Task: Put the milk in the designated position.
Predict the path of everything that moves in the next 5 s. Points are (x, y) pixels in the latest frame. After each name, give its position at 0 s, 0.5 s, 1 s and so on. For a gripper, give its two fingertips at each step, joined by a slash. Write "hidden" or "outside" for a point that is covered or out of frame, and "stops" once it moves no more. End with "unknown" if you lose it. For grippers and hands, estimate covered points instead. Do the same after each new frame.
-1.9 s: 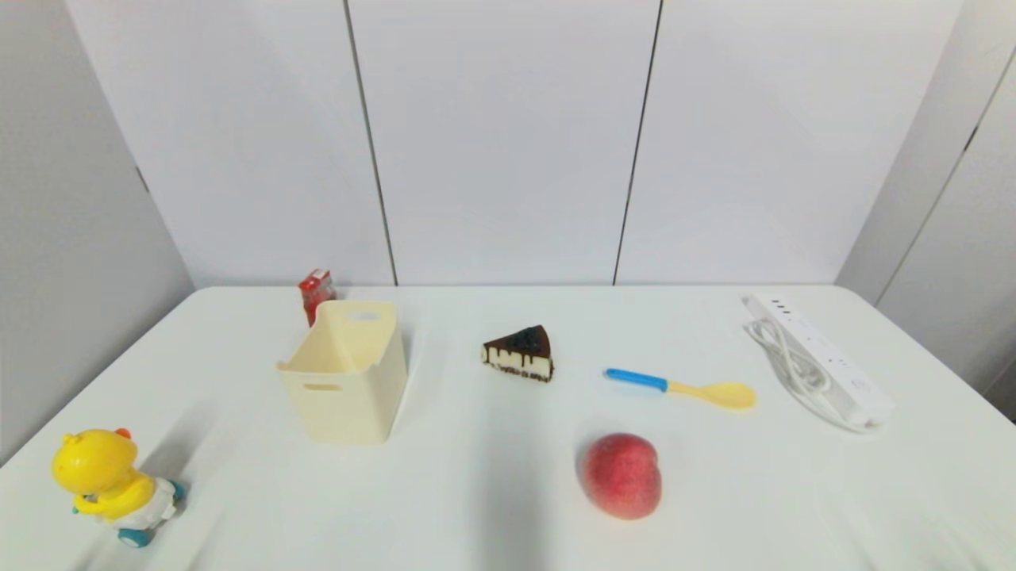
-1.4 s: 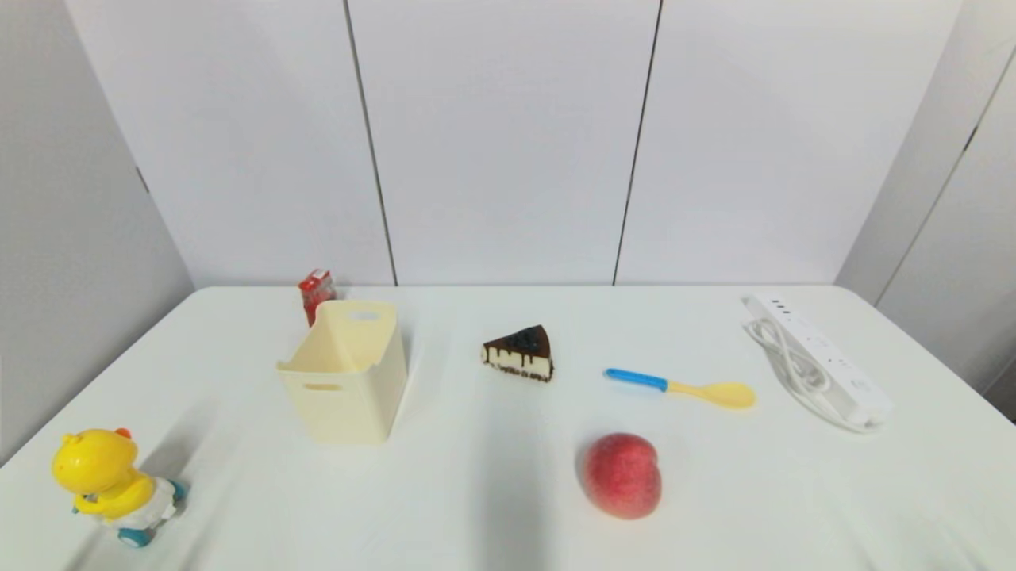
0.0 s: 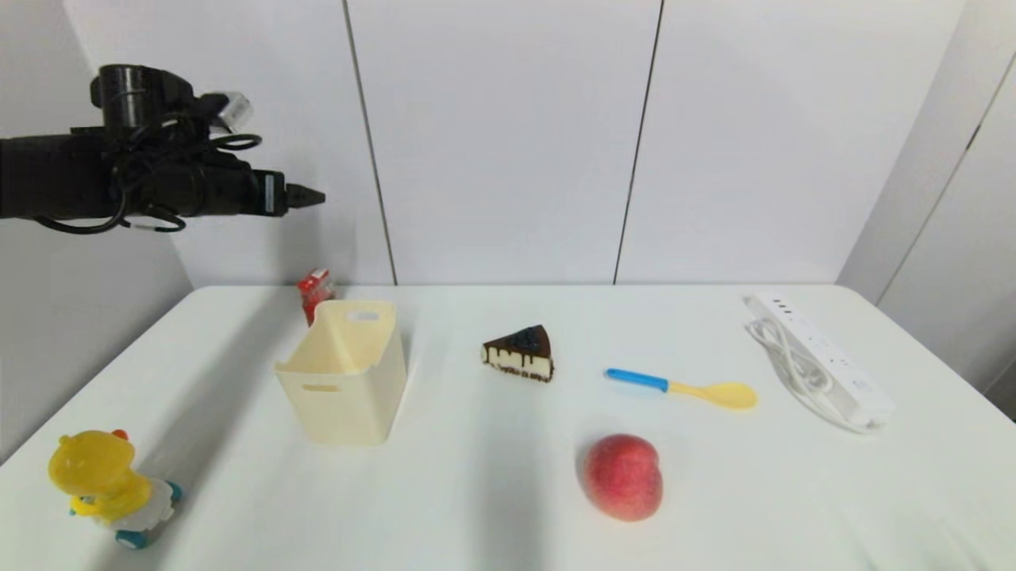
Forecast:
small red milk carton: (319, 298) (319, 298) (319, 298) (319, 298) (319, 298) (319, 298) (320, 298) (321, 297) (326, 268) (336, 214) (346, 159)
robot's left gripper: (262, 197)/(322, 204) (266, 238)/(324, 246) (274, 268)/(329, 279) (285, 282)/(338, 293) (291, 287)/(345, 291) (288, 295)/(344, 295) (286, 303)/(341, 301) (302, 307)/(324, 307) (312, 306)/(314, 306) (271, 211)/(274, 211) (335, 170)/(337, 170)

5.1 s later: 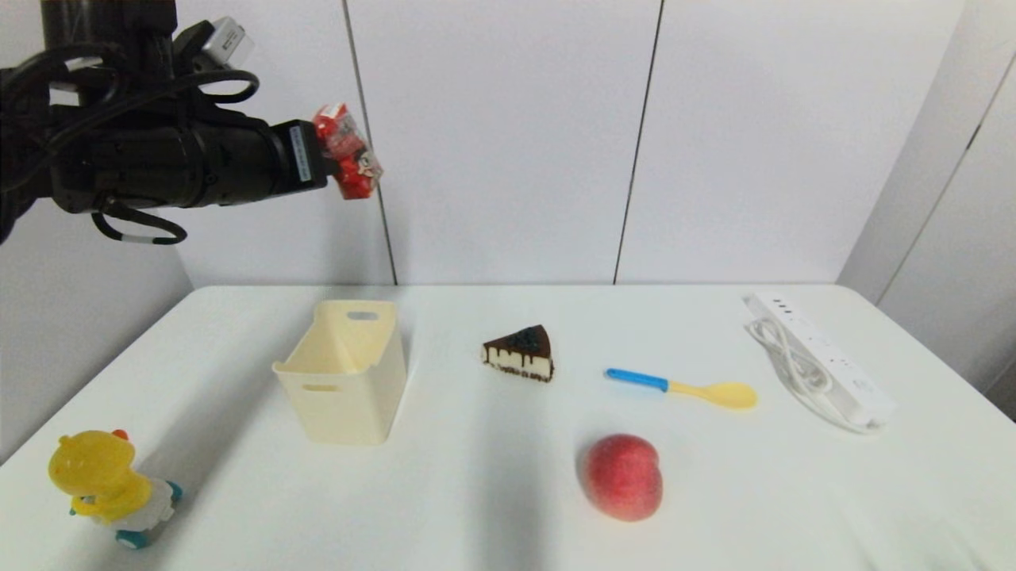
small red milk carton: (348, 152) (378, 216) (408, 281) (429, 324) hidden hidden hidden hidden hidden hidden hidden
robot's left gripper: (348, 172)/(351, 172) (393, 237)/(396, 236) (412, 311)/(415, 311) (432, 351)/(435, 350) (445, 377)/(448, 377) (440, 391)/(443, 392) (450, 402)/(453, 403) (455, 403)/(458, 403) (436, 401)/(479, 406) (421, 397)/(493, 405) (403, 378)/(490, 384)

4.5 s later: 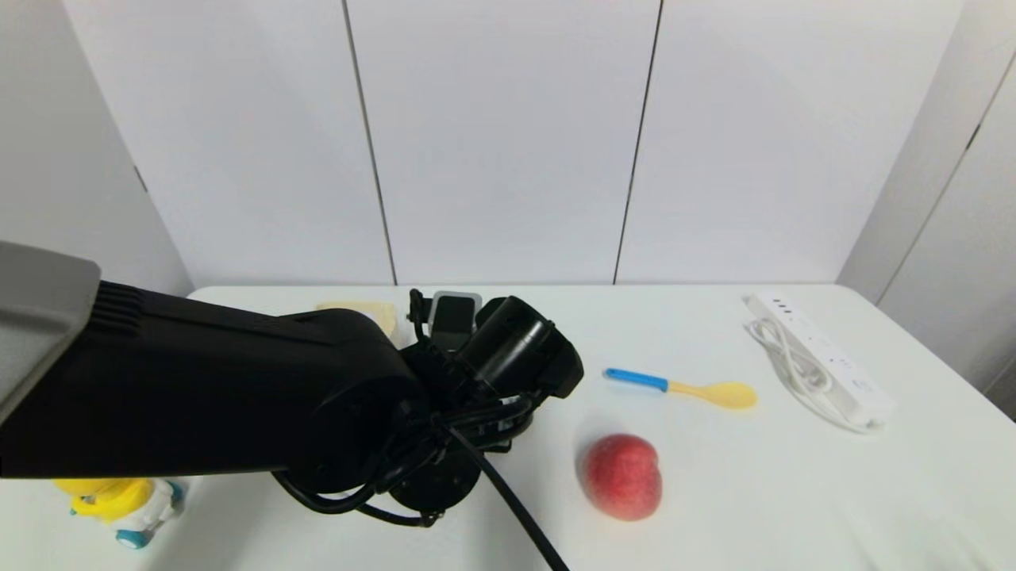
robot's left gripper: (420, 397)/(493, 404) (402, 376)/(490, 382) (375, 343)/(479, 350) (299, 320)/(407, 342) (227, 291)/(323, 318) (116, 288)/(223, 308) outside/(114, 366) outside/(85, 497) outside outside outside

